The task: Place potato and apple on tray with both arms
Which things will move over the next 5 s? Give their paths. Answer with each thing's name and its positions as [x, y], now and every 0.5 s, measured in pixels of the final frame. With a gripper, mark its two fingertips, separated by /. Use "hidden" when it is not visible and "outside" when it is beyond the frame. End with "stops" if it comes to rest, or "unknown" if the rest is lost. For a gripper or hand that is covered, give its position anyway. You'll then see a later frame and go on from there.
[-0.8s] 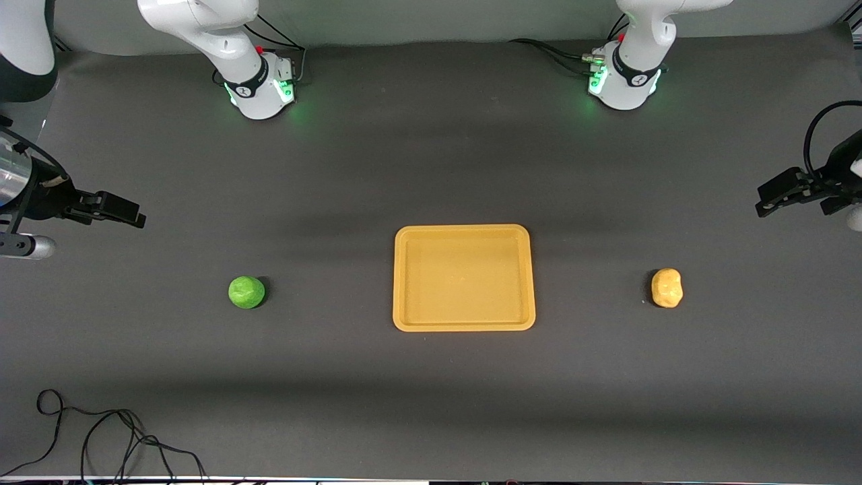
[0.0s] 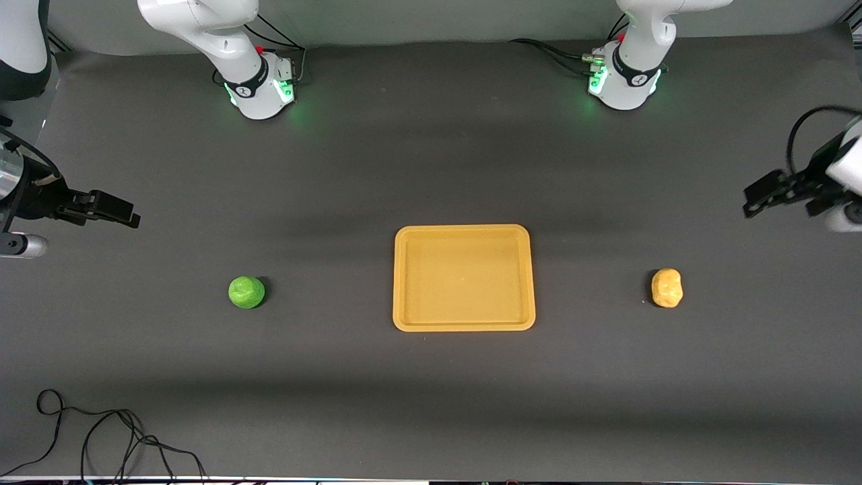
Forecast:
green apple: [246, 292] [246, 292] [246, 292] [246, 292] [246, 292] [246, 292] [245, 292] [242, 293] [274, 279] [346, 277] [409, 278]
yellow potato: [667, 287] [667, 287] [667, 287] [667, 287] [666, 286] [649, 263] [597, 253] hidden hidden [510, 273] [510, 273]
robot's left gripper: [748, 213]/[806, 212] [703, 261]/[753, 260] [674, 293]/[716, 294] [653, 292]/[691, 294] [656, 292]/[681, 294] [659, 276]/[685, 278] [578, 255]/[604, 256] [511, 273]/[535, 272] [503, 274]/[525, 273] [496, 277]/[532, 274] [579, 275]/[624, 272]
robot's right gripper: [88, 220]/[136, 223] [92, 222]/[141, 222] [114, 222]/[160, 226] [160, 249]/[199, 255] [206, 270]/[240, 275] [214, 283]/[248, 287] [218, 288]/[252, 293] [230, 296]/[255, 299] [234, 280]/[263, 284] [333, 274]/[361, 284] [412, 282]/[437, 292]

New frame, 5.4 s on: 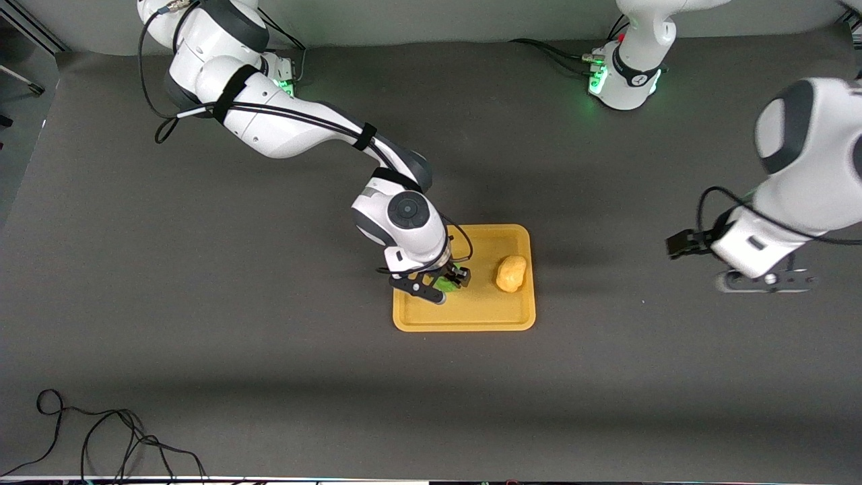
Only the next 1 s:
robot's left gripper: [674, 255]/[723, 254] [738, 230]/[794, 227] [746, 219]/[804, 217]
robot's right gripper: [433, 276]/[458, 285] [428, 274]/[460, 285] [383, 274]/[420, 289]

